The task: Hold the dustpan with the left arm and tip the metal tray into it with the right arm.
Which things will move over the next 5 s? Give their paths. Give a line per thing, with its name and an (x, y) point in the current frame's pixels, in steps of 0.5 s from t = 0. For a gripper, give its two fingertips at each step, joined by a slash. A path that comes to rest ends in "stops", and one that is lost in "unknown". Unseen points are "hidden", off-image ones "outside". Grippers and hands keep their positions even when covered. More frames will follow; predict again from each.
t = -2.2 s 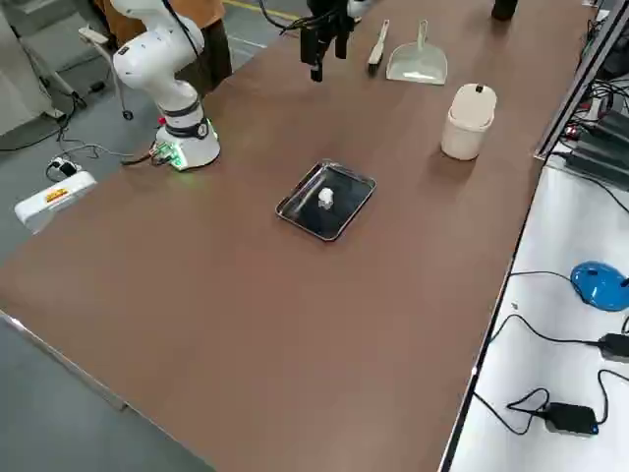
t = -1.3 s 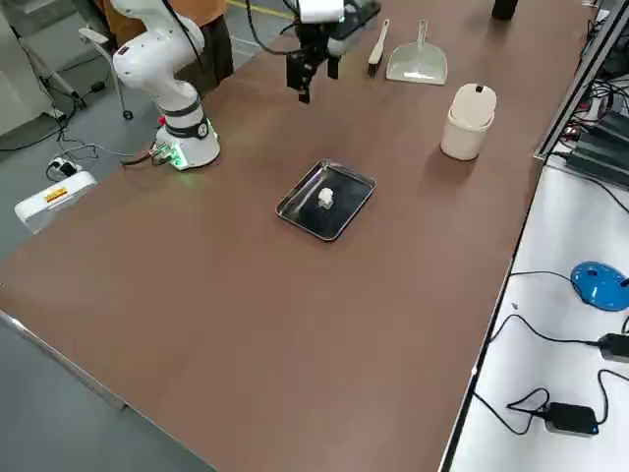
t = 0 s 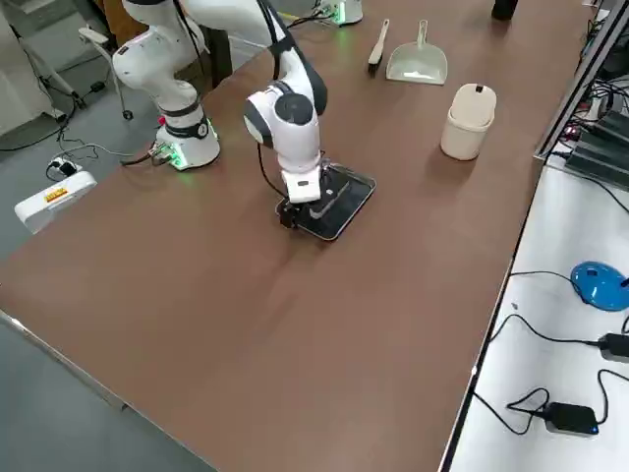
metal tray: (326, 200) (326, 200) (326, 200) (327, 198) (329, 195) (331, 193) (338, 183) (348, 167) (360, 147) (375, 122) (378, 106)
pale green dustpan: (418, 59) (418, 59) (418, 59) (418, 59) (419, 59) (419, 59) (419, 60) (417, 61) (413, 65) (406, 72) (395, 81)
robot's left gripper: outside (428, 2)/(450, 4) (419, 21)/(439, 22) (416, 30)/(435, 32) (417, 33)/(430, 35) (420, 34)/(427, 35) (427, 30)/(434, 31) (425, 31)/(433, 32) (415, 42)/(423, 43) (405, 49)/(413, 50) (393, 58)/(402, 59)
robot's right gripper: (294, 226)/(314, 204) (299, 235)/(314, 212) (301, 235)/(310, 222) (303, 234)/(309, 225) (306, 230)/(307, 228) (310, 224)/(311, 223) (323, 211)/(323, 210) (330, 200)/(331, 199) (341, 175)/(341, 174) (355, 149)/(356, 148) (368, 117)/(369, 116)

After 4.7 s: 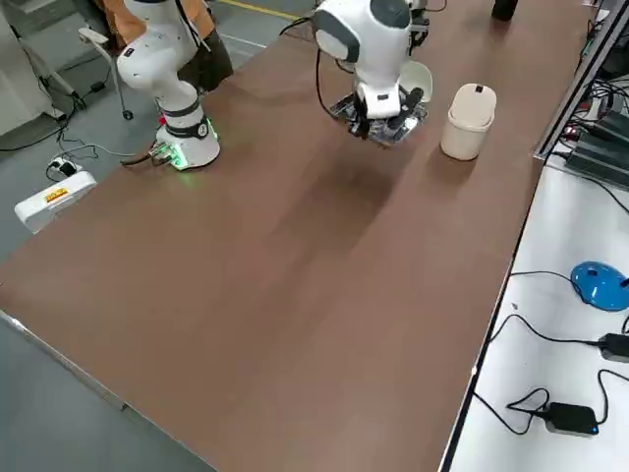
metal tray: (380, 112) (376, 101) (371, 91) (363, 85) (362, 80) (362, 75) (362, 69) (363, 64) (364, 60) (366, 56) (369, 53)
pale green dustpan: (403, 75) (390, 86) (378, 97) stops
robot's left gripper: (401, 51)/(409, 52) (389, 63)/(397, 64) (382, 67)/(390, 68) stops
robot's right gripper: (361, 135)/(362, 134) (368, 115)/(369, 114) (362, 104)/(362, 103) (356, 95)/(356, 95) (355, 89)/(355, 89) (359, 70)/(359, 70) (358, 60)/(359, 60) (361, 47)/(361, 47) (365, 31)/(366, 32) (367, 28)/(368, 29) (370, 20)/(370, 20)

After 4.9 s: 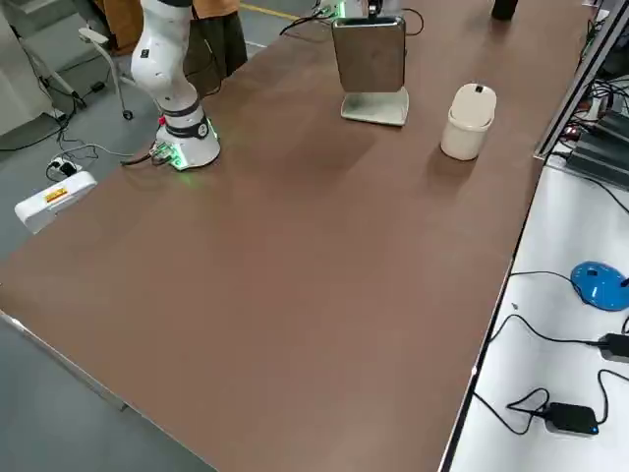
metal tray: (370, 54) (369, 46) (374, 49) (380, 52) (386, 55) (369, 90) (353, 127) (338, 165) (325, 196) stops
crumpled white paper ball: hidden (395, 101) (406, 87) (417, 73) (428, 59) (446, 38) (465, 23) (482, 13) (498, 5) (507, 4) (494, 24)
pale green dustpan: (375, 99) (375, 99) (387, 85) (398, 70) (409, 55) (433, 35) (456, 23) (476, 16) (494, 11) (500, 16) (504, 20)
robot's left gripper: (382, 70)/(390, 71) (382, 70)/(390, 71) (387, 65)/(395, 66) (395, 50)/(403, 51) (411, 27)/(420, 27) (430, 2)/(439, 2) outside outside outside outside outside
robot's right gripper: (370, 23)/(370, 24) (369, 12)/(369, 13) (374, 17)/(374, 18) (381, 25)/(381, 26) (379, 44)/(380, 43) (356, 93)/(357, 92) (328, 155)/(330, 154) (307, 200)/(308, 199) (306, 221)/(306, 220) (303, 225)/(306, 220) (300, 225)/(308, 213)

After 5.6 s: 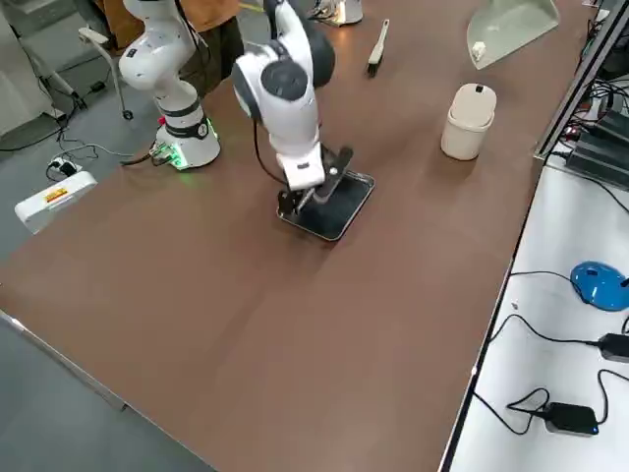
pale green dustpan: (509, 25) (509, 23) (510, 22) (512, 21) (508, 27) (504, 34) (499, 41) (489, 39) (479, 37) (469, 35) (457, 38)
robot's left gripper: outside outside outside outside outside (476, 3)/outside (474, 13)/(478, 4) (466, 13)/(470, 3) (444, 12)/(449, 3) (443, 1)/outside (452, 2)/outside
robot's right gripper: (295, 209)/(314, 180) (304, 140)/(325, 114) (313, 96)/(336, 72) (315, 82)/(337, 60) (312, 92)/(333, 69) (308, 87)/(328, 65) (308, 88)/(329, 66) (309, 86)/(330, 64) (311, 85)/(331, 63) stops

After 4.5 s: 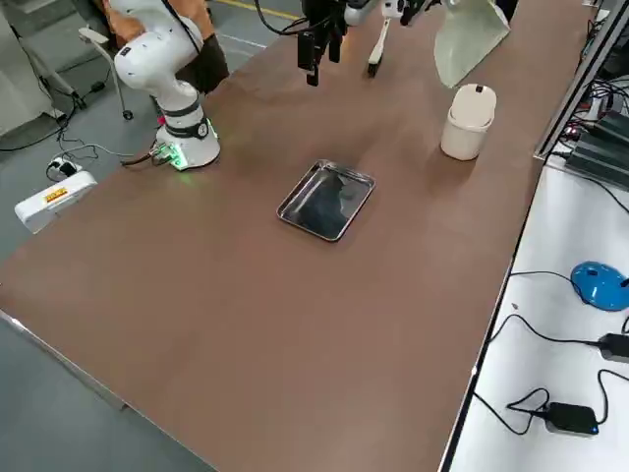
pale green dustpan: (469, 35) (457, 38) (445, 40) (436, 44) (429, 50) (423, 56) (418, 61) stops
robot's left gripper: (443, 1)/outside (452, 2)/outside (443, 2)/outside (444, 10)/(453, 10) (434, 30)/(442, 30) (430, 34)/(438, 35) (428, 34)/(435, 36) (421, 38)/(431, 41) (421, 28)/(443, 29) (438, 3)/outside outside
robot's right gripper: (313, 84)/(332, 62) (316, 82)/(335, 61) (314, 73)/(335, 52) (309, 72)/(332, 51) (312, 65)/(335, 44) stops

